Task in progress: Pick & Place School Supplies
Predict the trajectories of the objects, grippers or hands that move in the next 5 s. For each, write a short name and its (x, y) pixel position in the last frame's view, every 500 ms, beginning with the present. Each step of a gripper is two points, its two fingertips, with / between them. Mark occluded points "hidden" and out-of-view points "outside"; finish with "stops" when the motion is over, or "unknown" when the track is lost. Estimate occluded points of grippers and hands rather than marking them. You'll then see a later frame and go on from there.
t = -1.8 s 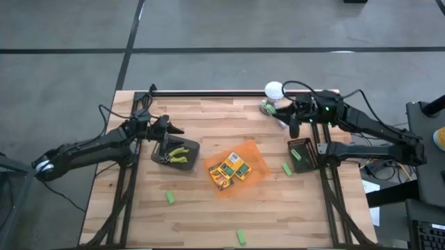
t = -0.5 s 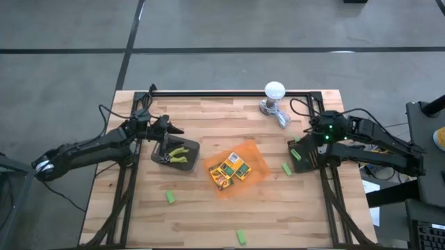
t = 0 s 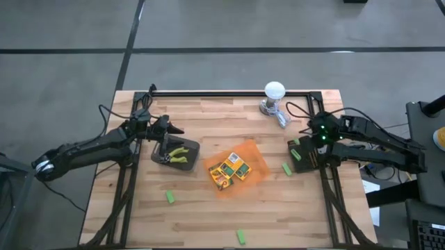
green eraser: (297, 142) (297, 146) (297, 148) (294, 151) hidden hidden hidden (300, 155) stops
robot's right gripper: (299, 147)/(302, 146) (300, 151)/(302, 149) (301, 153)/(303, 150) (302, 157)/(303, 154) (299, 154)/(302, 151) (299, 155)/(302, 153) (297, 155)/(302, 152) (296, 153)/(301, 150) (288, 144)/(292, 143) (290, 145)/(294, 143) (294, 139)/(296, 135)

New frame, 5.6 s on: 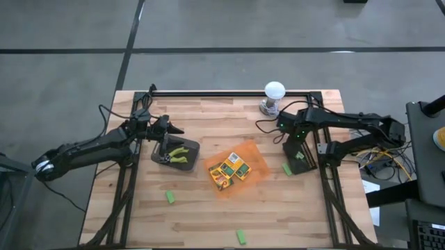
green eraser: (300, 154) (301, 153) (301, 153) (299, 153) (299, 153) (298, 152) (297, 152) (297, 152) (297, 151) (297, 145) (296, 140)
black mesh basket: (300, 156) (300, 155) (300, 155) (299, 156) (300, 156) (300, 156) (300, 156) (300, 156) (301, 156) (300, 151) (300, 144)
robot's right gripper: (291, 142)/(293, 138) (289, 143)/(291, 139) (289, 143)/(290, 140) (289, 143)/(291, 139) (282, 142)/(287, 142) (283, 142)/(287, 145) (288, 141)/(291, 144) (286, 144)/(288, 147) (286, 145)/(287, 147) (286, 138)/(287, 139) (286, 130)/(287, 131)

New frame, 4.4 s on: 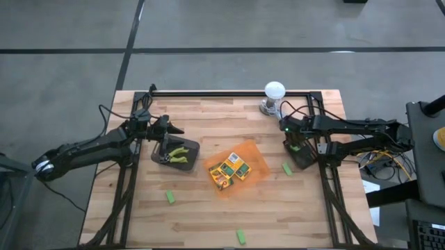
black mesh basket: (300, 152) (300, 144) stops
robot's right gripper: (286, 140)/(287, 141) (286, 130)/(287, 132) (286, 130)/(287, 131) (285, 128)/(287, 132) (279, 115)/(283, 118) (280, 135)/(283, 135) (286, 158)/(290, 156) (289, 169)/(292, 167) (283, 172)/(287, 168) (283, 175)/(288, 171) (286, 173)/(291, 169)

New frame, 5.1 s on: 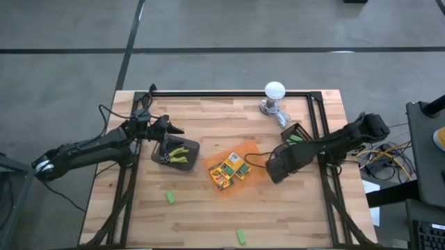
robot's right gripper: (285, 172)/(290, 169) (285, 170)/(292, 168) (283, 171)/(289, 169) (282, 172)/(288, 169) (286, 171)/(291, 168) (285, 172)/(290, 169) (285, 172)/(290, 169) (287, 172)/(289, 171) (286, 171)/(288, 171) (286, 158)/(287, 158) (307, 142)/(309, 143)

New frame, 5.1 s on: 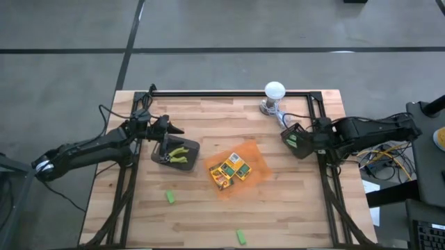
robot's right gripper: (309, 141)/(311, 141) (305, 136)/(308, 137) (298, 137)/(302, 139) (285, 125)/(288, 126) (259, 117)/(263, 114) (250, 150)/(253, 148) (246, 173)/(252, 171) (241, 196)/(247, 191) (246, 223)/(252, 218) (241, 237)/(245, 230) (234, 246)/(237, 238)

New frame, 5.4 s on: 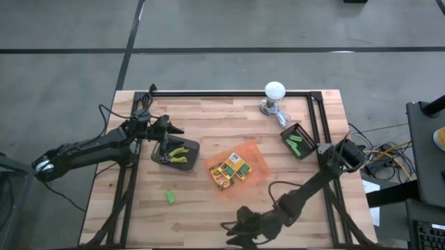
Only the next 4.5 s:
robot's right gripper: (228, 246)/(228, 238) (232, 240)/(229, 230) (235, 241)/(231, 232) (235, 241)/(231, 233) (239, 244)/(235, 235) (238, 245)/(234, 237) (237, 245)/(234, 237) (249, 234)/(246, 226) (266, 218)/(264, 211) (262, 213)/(262, 205)

